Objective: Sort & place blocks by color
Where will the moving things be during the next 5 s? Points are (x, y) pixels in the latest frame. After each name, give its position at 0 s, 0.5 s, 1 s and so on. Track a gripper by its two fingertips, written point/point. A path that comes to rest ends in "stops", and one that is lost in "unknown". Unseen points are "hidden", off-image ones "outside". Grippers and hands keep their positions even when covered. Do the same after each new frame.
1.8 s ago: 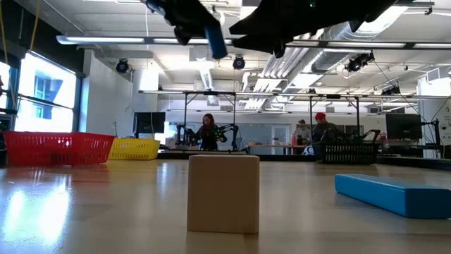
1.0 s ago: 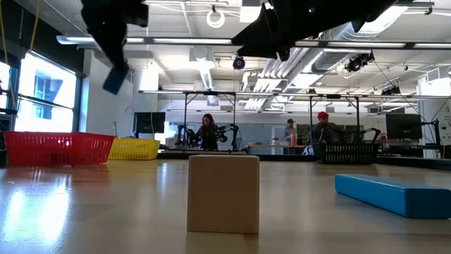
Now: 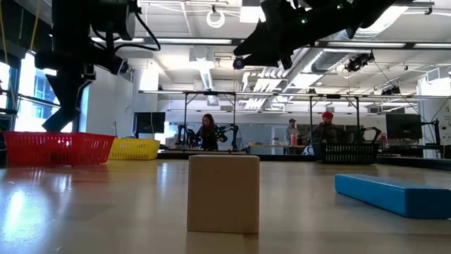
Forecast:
long blue block: (61, 119) (64, 135) hidden hidden hidden hidden hidden hidden hidden hidden hidden
small green block: hidden hidden hidden hidden hidden hidden hidden hidden hidden (250, 151) (267, 127)
robot's left gripper: (75, 115)/(72, 116) (72, 119)/(71, 121) (78, 117)/(77, 119) (115, 99)/(116, 97) (150, 67)/(152, 60) (152, 64)/(154, 57) (152, 64)/(154, 57) stops
robot's right gripper: (234, 55)/(241, 64) (238, 62)/(245, 70) (238, 55)/(245, 63) (227, 75)/(235, 79) (229, 109)/(237, 111) (231, 136)/(238, 137) (231, 147)/(238, 147) (232, 156)/(239, 155) (234, 162)/(239, 161) (241, 162)/(244, 161) (261, 130)/(264, 129)

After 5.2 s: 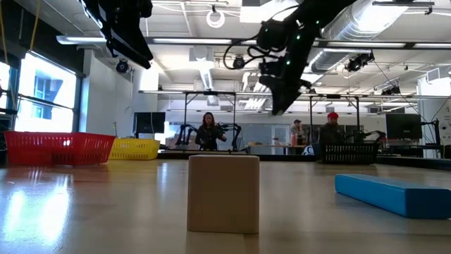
small green block: (278, 111) (309, 113) (340, 114) (347, 130) hidden hidden hidden hidden hidden hidden hidden
robot's left gripper: (150, 67)/(152, 60) (148, 68)/(150, 61) (144, 69)/(144, 61) (138, 72)/(137, 63) (117, 79)/(115, 68) (86, 73)/(79, 59) (23, 52)/outside outside outside outside outside
robot's right gripper: (275, 114)/(279, 114) (321, 105)/(326, 103) (336, 116)/(342, 114) (347, 136)/(351, 133) (348, 138)/(358, 131) (343, 127)/(353, 121) (327, 112)/(338, 108) (324, 111)/(336, 108) (323, 111)/(335, 108) (321, 111)/(333, 108) (319, 111)/(331, 109)

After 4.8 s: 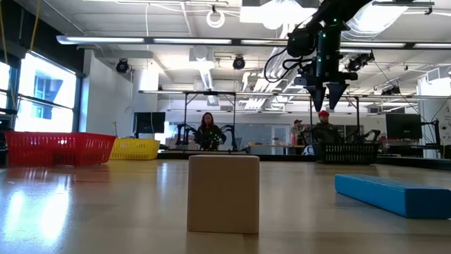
tan wooden cube: hidden hidden hidden hidden (94, 85) (126, 88) (151, 96) (145, 120) (144, 130) (143, 131) hidden
robot's left gripper: outside outside outside outside (92, 96)/(85, 98) (135, 95)/(134, 99) (143, 98)/(144, 101) (136, 125)/(136, 128) (137, 134)/(137, 138) stops
robot's right gripper: (319, 111)/(331, 109) (319, 111)/(331, 109) (316, 111)/(328, 109) (304, 107)/(314, 107) (298, 99)/(307, 102) (296, 92)/(304, 98) (287, 84)/(299, 92) (292, 72)/(307, 81) (335, 64)/(350, 76) (419, 67)/(439, 80) outside

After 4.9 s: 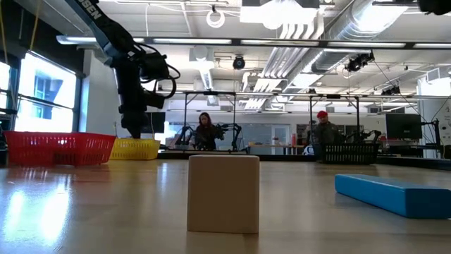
small green block: hidden hidden hidden hidden hidden hidden hidden hidden (409, 126) (342, 90) (342, 103)
robot's left gripper: (137, 134)/(138, 139) (138, 124)/(141, 131) (167, 118)/(168, 118) (174, 115)/(172, 115) (178, 114)/(176, 113) (187, 110)/(186, 110) stops
robot's right gripper: outside outside outside outside outside outside outside outside (393, 131)/(411, 130) (334, 93)/(343, 90) (335, 106)/(342, 103)

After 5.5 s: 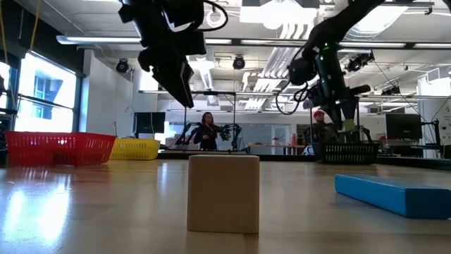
long blue block: (394, 195) (394, 195) (394, 195) (394, 195) (394, 195) (394, 195) (394, 195) (394, 195) (394, 195) (381, 195) (387, 195)
robot's left gripper: (192, 106)/(188, 105) (192, 100)/(184, 97) (181, 92)/(172, 83) (155, 78)/(129, 67) (84, 68)/(22, 51) (66, 62)/outside (66, 62)/outside (83, 58)/(14, 40) (109, 62)/(57, 49) (115, 61)/(64, 48) (115, 61)/(64, 48)
robot's right gripper: (341, 128)/(348, 126) (344, 138)/(354, 133) (342, 133)/(351, 128) (321, 105)/(333, 103) (315, 91)/(327, 92) (306, 62)/(324, 71) (287, 58)/(310, 76) (323, 117)/(359, 132) (351, 142)/(394, 156) (346, 176)/(393, 192) (376, 208)/(421, 217)

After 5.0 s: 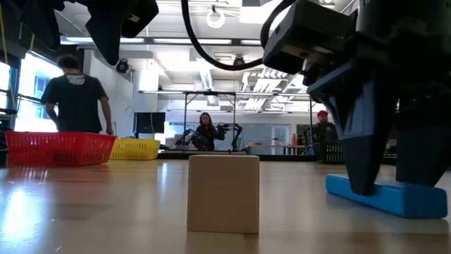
long blue block: (387, 195) (417, 195) (333, 121) (249, 47) (239, 36) (228, 20) (219, 10) (218, 12) (198, 33) (141, 75) (98, 101)
robot's left gripper: (115, 61)/(64, 48) (116, 59)/(63, 50) (148, 46)/(104, 40) (186, 24)/outside (208, 19)/outside (210, 20)/outside (217, 23)/(224, 3) (222, 13)/(224, 5) (220, 17)/(221, 15) (153, 77)/(152, 78) (110, 94)/(109, 95)
robot's right gripper: (376, 208)/(421, 217) (426, 217)/(446, 218) (297, 119)/(310, 125) (245, 52)/(253, 58) (244, 44)/(248, 46) (238, 32)/(240, 31) (224, 18)/(228, 17) (225, 17)/(229, 15) (225, 21)/(226, 20) (221, 30)/(227, 32) (218, 44)/(230, 55)

